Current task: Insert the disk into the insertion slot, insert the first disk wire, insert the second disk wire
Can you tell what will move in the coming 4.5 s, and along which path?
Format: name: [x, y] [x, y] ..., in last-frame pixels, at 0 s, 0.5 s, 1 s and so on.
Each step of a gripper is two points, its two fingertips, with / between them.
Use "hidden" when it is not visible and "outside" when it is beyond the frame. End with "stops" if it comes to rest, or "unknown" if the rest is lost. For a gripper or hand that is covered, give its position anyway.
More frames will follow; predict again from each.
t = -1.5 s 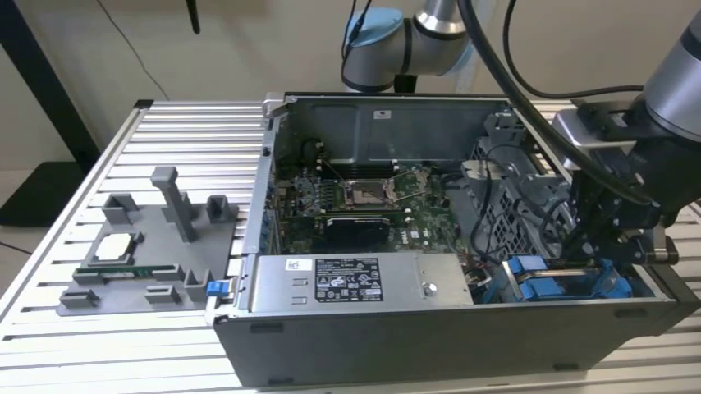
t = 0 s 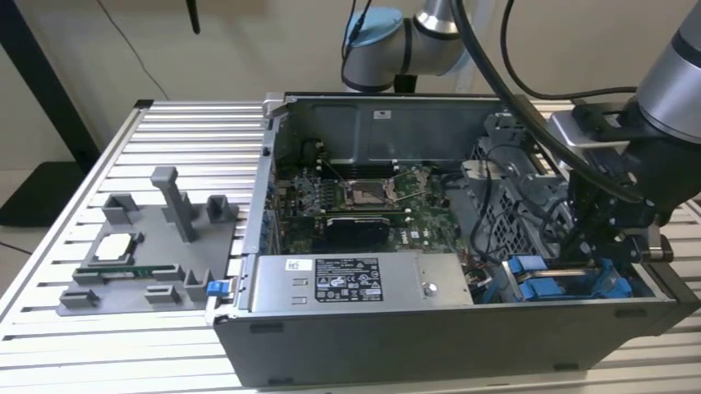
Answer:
gripper: [570, 249]/[570, 249] [570, 249]/[570, 249] [569, 250]/[569, 250] [568, 251]/[568, 251] [563, 237]/[577, 265] [557, 217]/[587, 281] [560, 211]/[591, 276] [565, 202]/[599, 268] [571, 193]/[606, 259] [576, 185]/[612, 252]

